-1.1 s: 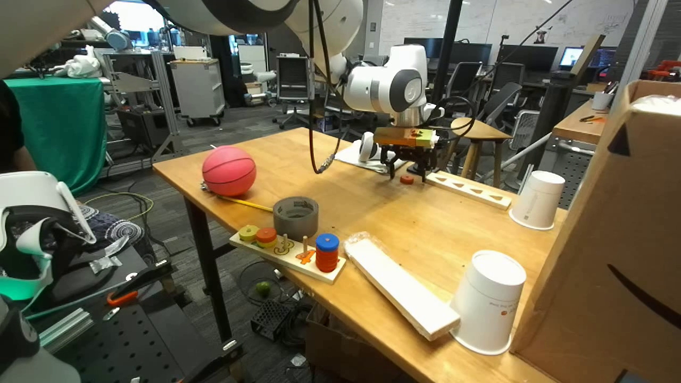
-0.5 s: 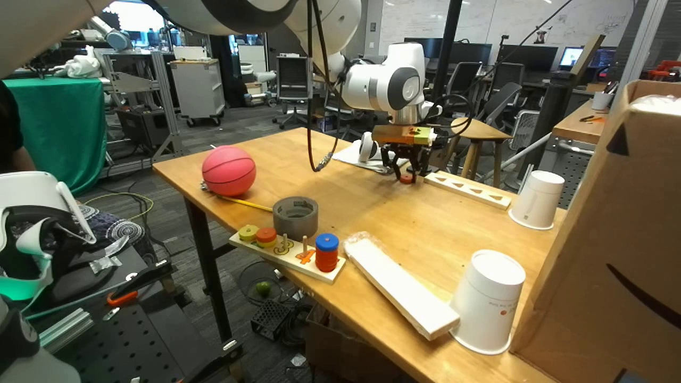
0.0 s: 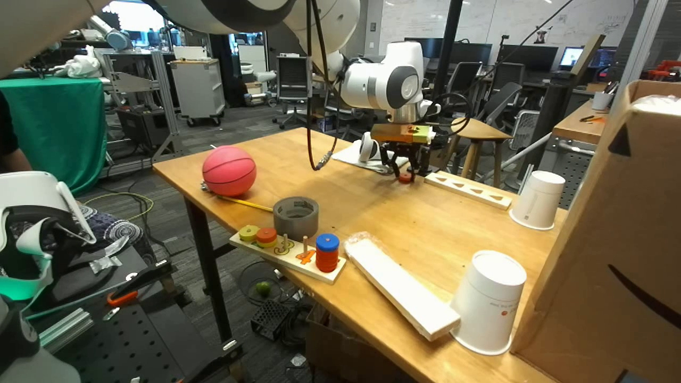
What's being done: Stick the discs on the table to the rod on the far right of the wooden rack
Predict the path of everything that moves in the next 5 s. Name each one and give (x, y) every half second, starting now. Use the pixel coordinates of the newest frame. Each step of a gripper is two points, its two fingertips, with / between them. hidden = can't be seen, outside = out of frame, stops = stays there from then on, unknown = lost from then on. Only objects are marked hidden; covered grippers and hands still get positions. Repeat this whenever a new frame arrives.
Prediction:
small orange disc: (405, 179) (405, 158) (403, 152) (402, 150) (389, 165) (369, 181) (346, 196) (330, 211) (328, 223) (327, 232) (328, 235)
gripper: (413, 179)/(399, 178) (414, 160)/(399, 159) (408, 154)/(393, 155) (410, 150)/(392, 152) (409, 166)/(389, 169) (376, 183)/(354, 187) (347, 203)/(325, 205) (345, 210)/(323, 212) (342, 224)/(320, 224) (339, 238)/(317, 237) (342, 238)/(320, 237)

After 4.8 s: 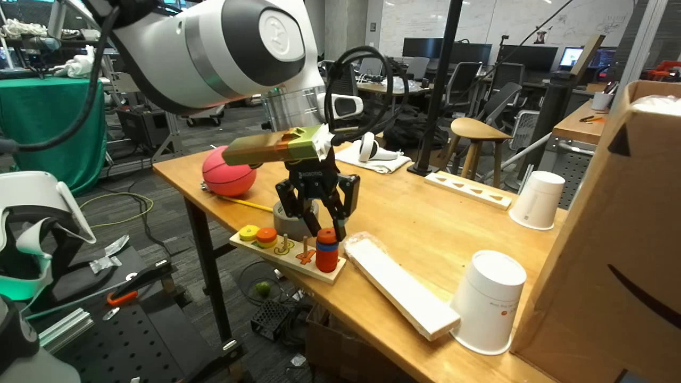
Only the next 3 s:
gripper: (341, 238)/(319, 237) (343, 239)/(321, 238) (351, 243)/(309, 240) (351, 244)/(305, 241) (362, 224)/(316, 224) (374, 173)/(328, 181) (372, 166)/(326, 175)

